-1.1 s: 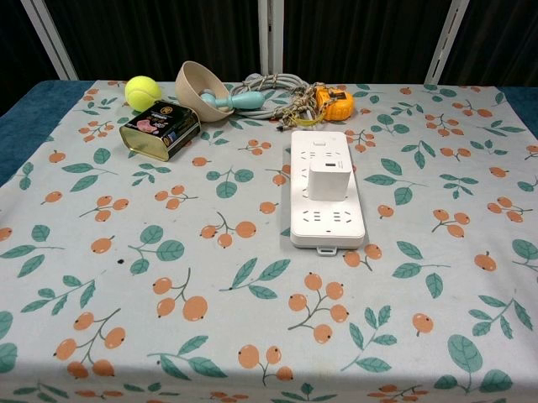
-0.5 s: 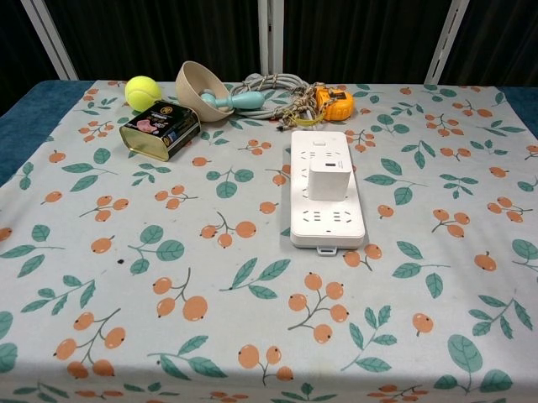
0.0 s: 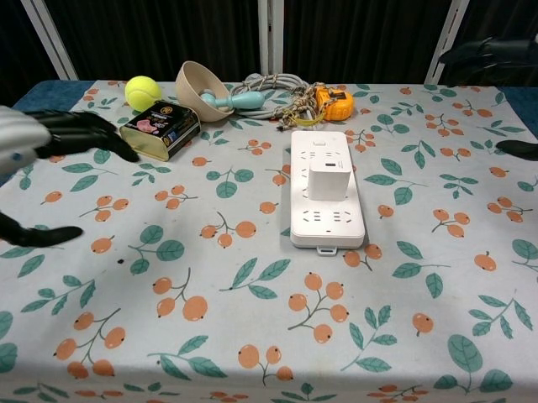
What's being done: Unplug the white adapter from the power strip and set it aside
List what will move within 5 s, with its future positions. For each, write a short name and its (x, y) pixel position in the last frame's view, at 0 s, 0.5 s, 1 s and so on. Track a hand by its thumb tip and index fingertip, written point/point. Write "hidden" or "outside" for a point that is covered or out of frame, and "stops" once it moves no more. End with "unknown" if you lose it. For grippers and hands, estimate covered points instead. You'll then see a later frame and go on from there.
white adapter: (329, 179) (329, 179) (329, 179) (329, 179) (329, 178) (330, 176) (330, 176) (333, 176) (344, 165) (373, 139) (431, 143)
left robot hand: (82, 232)/(138, 160) (213, 270)/(287, 214) (271, 283)/(352, 224) (283, 291)/(359, 233) (287, 291)/(363, 233) (290, 291)/(366, 234) (294, 292)/(367, 231) (296, 293)/(367, 232) (294, 294)/(365, 233) (283, 279)/(354, 215) (220, 202)/(279, 122)
right robot hand: (497, 146)/(440, 60) (399, 162)/(342, 90) (363, 180)/(309, 117) (344, 188)/(294, 135) (334, 188)/(295, 152) (328, 187)/(306, 169) (325, 187)/(308, 173) (327, 182)/(311, 169) (339, 167)/(325, 153) (371, 139)/(359, 124) (437, 137)/(421, 115)

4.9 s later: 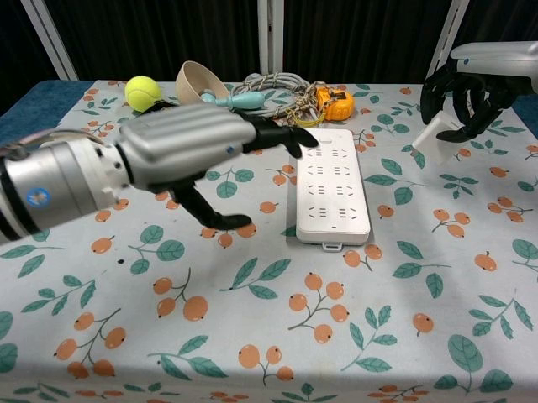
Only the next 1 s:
white adapter: (440, 139) (397, 161) (395, 160)
left robot hand: (250, 221)/(318, 144) (98, 125)/(126, 32) outside
right robot hand: (437, 136)/(426, 122) (435, 139)/(399, 86) outside

